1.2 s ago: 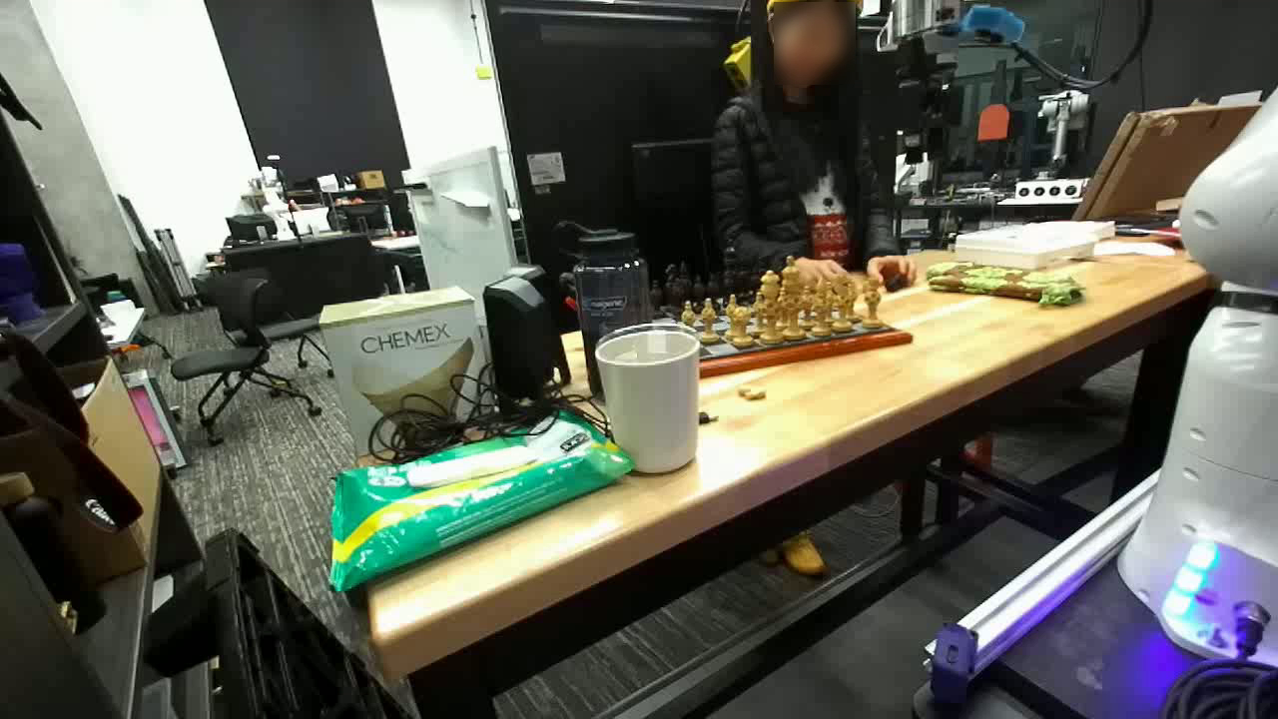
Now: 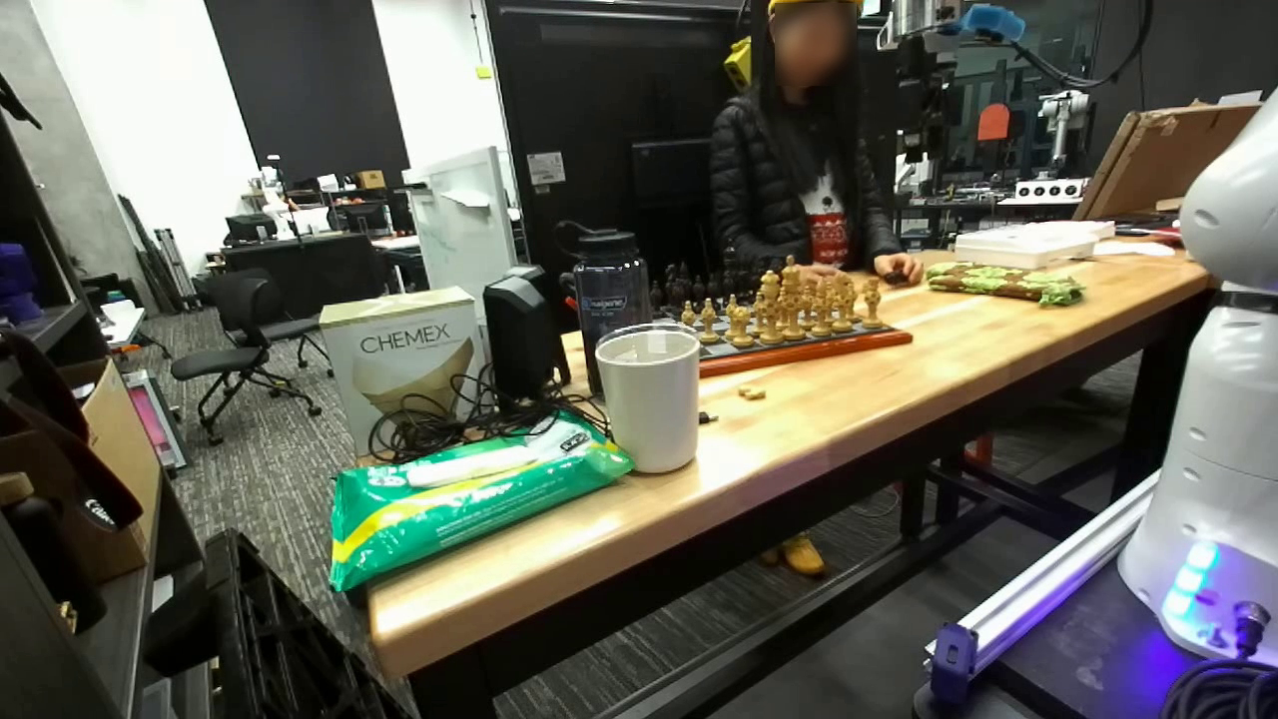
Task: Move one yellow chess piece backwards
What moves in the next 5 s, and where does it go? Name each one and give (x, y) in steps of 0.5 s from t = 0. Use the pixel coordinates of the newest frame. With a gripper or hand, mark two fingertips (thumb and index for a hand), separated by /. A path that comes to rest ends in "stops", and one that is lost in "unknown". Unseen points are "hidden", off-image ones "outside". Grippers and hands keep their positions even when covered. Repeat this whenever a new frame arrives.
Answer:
yellow tumbler: hidden hidden hidden hidden (1202, 232) (1191, 233) (1183, 233) stops
small dark object: (897, 272) (880, 236) (874, 206) (877, 205) (877, 196) (867, 197) (867, 202) (875, 214) (890, 249) (900, 275) (899, 277)
hand on the left: (833, 270)/(847, 280) (848, 236)/(859, 237) (858, 206)/(869, 202) (860, 206)/(872, 202) (861, 194)/(871, 201) (845, 189)/(858, 204) (839, 199)/(854, 210) (834, 215)/(848, 225) (829, 245)/(841, 257) (832, 266)/(844, 277) (839, 267)/(852, 277)
hand on the right: (885, 272)/(909, 276) (877, 239)/(889, 234) (875, 212)/(881, 200) (882, 207)/(886, 194) (882, 198)/(887, 184) (871, 199)/(878, 188) (875, 192)/(885, 181) (887, 197)/(897, 187) (892, 240)/(908, 239) (888, 268)/(906, 275) (878, 265)/(886, 275)
gripper: (934, 161)/(916, 165) (931, 166)/(913, 170) (918, 178)/(897, 183) (910, 193)/(883, 199) (909, 196)/(881, 203) (898, 213)/(871, 221) (881, 235)/(850, 242) (881, 253)/(845, 258) (880, 257)/(845, 263) (876, 271)/(840, 275) (877, 280)/(839, 283)

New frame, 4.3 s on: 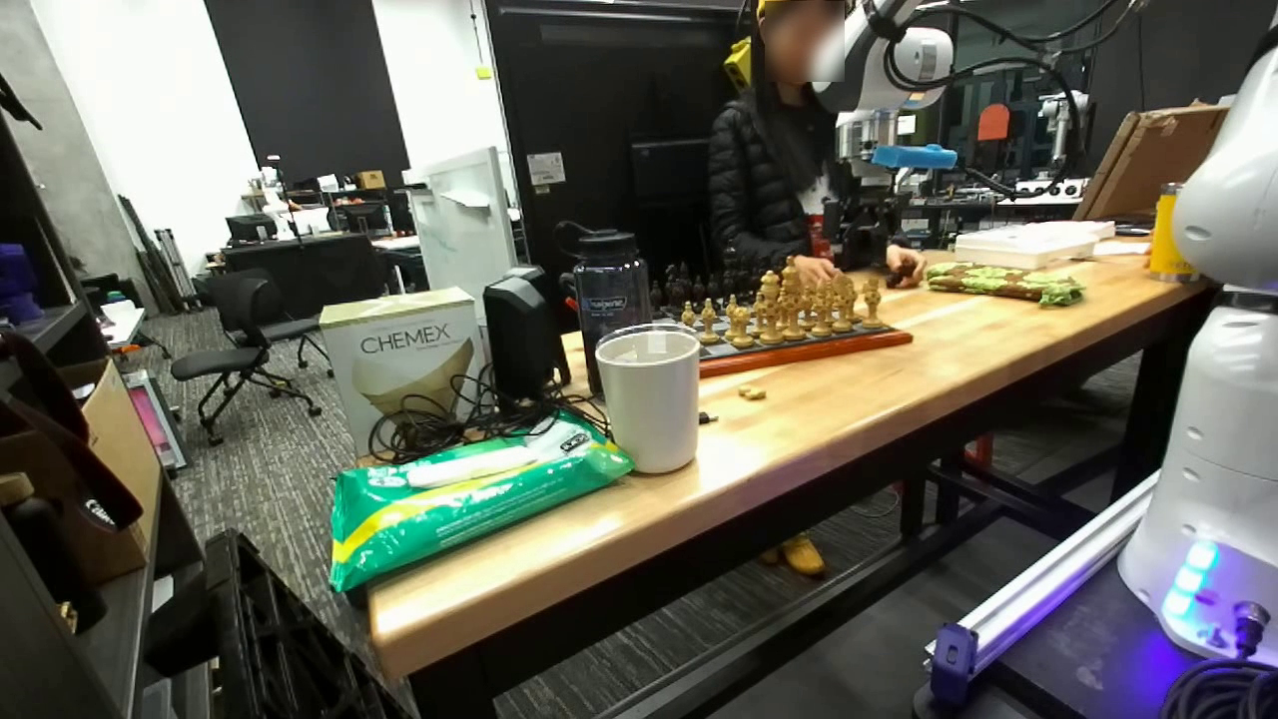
yellow chess piece: (849, 296) (849, 296) (849, 296) (849, 296) (845, 296) (840, 287) (831, 275) (823, 274) (823, 283) stops
yellow tumbler: (1176, 232) (1175, 232) (1173, 232) (1172, 232) (1172, 232) (1172, 232) (1172, 232) (1157, 232) (1143, 230) (1158, 226) hidden
hand on the left: (829, 266)/(841, 278) (836, 266)/(849, 277) (843, 267)/(856, 276) (849, 268)/(863, 276) (854, 264)/(870, 270) (858, 262)/(874, 270) (863, 255)/(876, 266) (867, 226)/(883, 235) (871, 129)/(894, 128) (862, 162)/(884, 157) (869, 241)/(886, 250)
hand on the right: (893, 270)/(915, 276) (883, 267)/(895, 275) (873, 264)/(876, 274) (865, 262)/(861, 274) (877, 257)/(869, 270) (875, 249)/(867, 268) (873, 246)/(865, 265) (895, 220)/(896, 232) (985, 115)/(1012, 111) (960, 134)/(979, 143) (874, 240)/(869, 256)
gripper: (879, 265)/(843, 270) (876, 276)/(838, 279) (879, 284)/(841, 287) (874, 296)/(845, 298) (860, 305)/(850, 306) (848, 297)/(838, 299) (842, 279)/(834, 281) (833, 279)/(825, 281) (830, 288)/(823, 290) stops

